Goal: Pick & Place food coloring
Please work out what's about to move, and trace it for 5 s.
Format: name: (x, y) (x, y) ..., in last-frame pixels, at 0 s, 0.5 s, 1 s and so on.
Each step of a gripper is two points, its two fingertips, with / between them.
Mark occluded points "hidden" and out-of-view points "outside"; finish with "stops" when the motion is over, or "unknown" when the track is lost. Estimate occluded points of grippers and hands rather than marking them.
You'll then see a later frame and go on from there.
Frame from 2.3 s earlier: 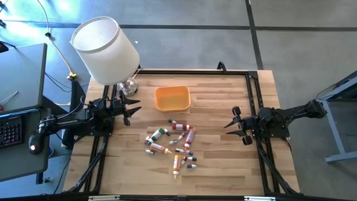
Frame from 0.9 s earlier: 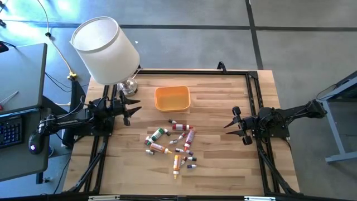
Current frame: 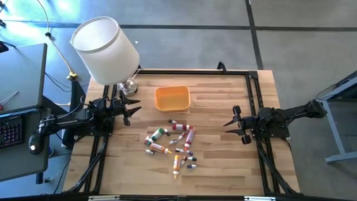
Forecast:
dark red food coloring bottle: (182, 127) (182, 127) (182, 127) (182, 127) (182, 127) (182, 127) (182, 127) (182, 127) (181, 127) (180, 124) (179, 107)
robot's right gripper: (225, 132)/(223, 127) (224, 123)/(223, 117) (225, 111)/(225, 106) (222, 113)/(222, 109) (210, 116)/(210, 111) (189, 127)/(189, 122) (187, 130)/(187, 125) (188, 130)/(188, 126) (187, 131)/(187, 126) (185, 127)/(185, 123) (186, 109)/(187, 104)

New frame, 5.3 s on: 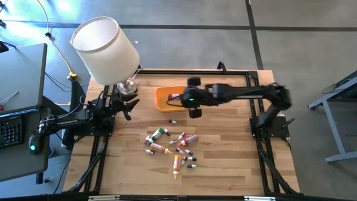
robot's left gripper: (138, 96)/(139, 100) (138, 96)/(140, 100) (138, 97)/(140, 101) (138, 97)/(140, 101) (138, 97)/(140, 101) (138, 96)/(140, 100) (138, 97)/(140, 101) (141, 104)/(141, 109) (137, 107)/(136, 112) (152, 111)/(152, 116) (156, 132)/(156, 138)
robot's right gripper: (187, 100)/(187, 95) (189, 90)/(186, 87) (189, 88)/(186, 87) (189, 88)/(185, 87) (190, 87)/(185, 85) (189, 87)/(184, 85) (191, 78)/(188, 74) (180, 130)/(179, 124) (184, 140)/(182, 133) (184, 142)/(183, 136) (183, 144)/(181, 138)

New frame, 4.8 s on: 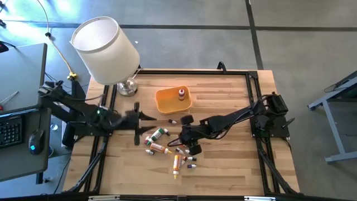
green food coloring bottle: (156, 136) (156, 136) (156, 136) (156, 135) (156, 135) (157, 135) (159, 135) (161, 136) (166, 139) stops
robot's left gripper: (157, 121)/(157, 127) (155, 137)/(156, 142) (150, 137)/(152, 142) (149, 138)/(152, 142) (150, 136)/(152, 140) (150, 135)/(153, 139) (151, 135)/(153, 138) (159, 136)/(160, 140) (166, 137)/(166, 141) (167, 136)/(168, 140) (168, 136)/(169, 140)
robot's right gripper: (182, 141)/(181, 135) (182, 145)/(181, 138) (182, 144)/(180, 137) (182, 144)/(180, 137) (182, 144)/(180, 137) (182, 144)/(180, 137) (182, 144)/(180, 137) (173, 144)/(172, 138) (173, 142)/(173, 135) (175, 140)/(174, 133) (179, 141)/(178, 134)

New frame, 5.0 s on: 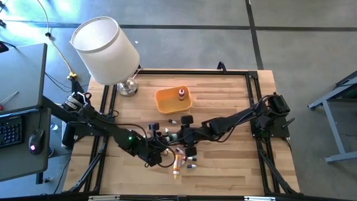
green food coloring bottle: (167, 138) (173, 124) hidden hidden hidden hidden hidden (170, 97) (171, 97) hidden hidden
robot's left gripper: (168, 136)/(169, 140) (173, 115)/(173, 119) (162, 90)/(161, 94) (166, 93)/(165, 97) (169, 91)/(167, 96) (165, 96)/(164, 101) (164, 94)/(164, 99) (165, 93)/(165, 98) (166, 97)/(166, 101) (162, 92)/(162, 95) (162, 84)/(160, 87)
robot's right gripper: (179, 141)/(178, 134) (195, 137)/(195, 130) (197, 140)/(197, 133) stops

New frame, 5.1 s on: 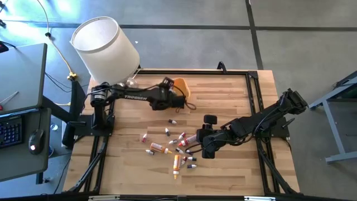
robot's left gripper: (162, 84)/(160, 87) (153, 84)/(150, 86) (156, 83)/(152, 85) (158, 83)/(152, 85) (158, 80)/(153, 82) (165, 89)/(161, 92) (142, 90)/(144, 96) (146, 118)/(149, 124) stops
robot's right gripper: (197, 140)/(197, 133) (197, 140)/(197, 133) (195, 141)/(195, 134) (195, 141)/(195, 134) (195, 141)/(195, 134) (195, 141)/(195, 134) (196, 142)/(196, 134) (187, 146)/(187, 139) (181, 146)/(181, 139) (185, 145)/(184, 139) (187, 143)/(186, 138)

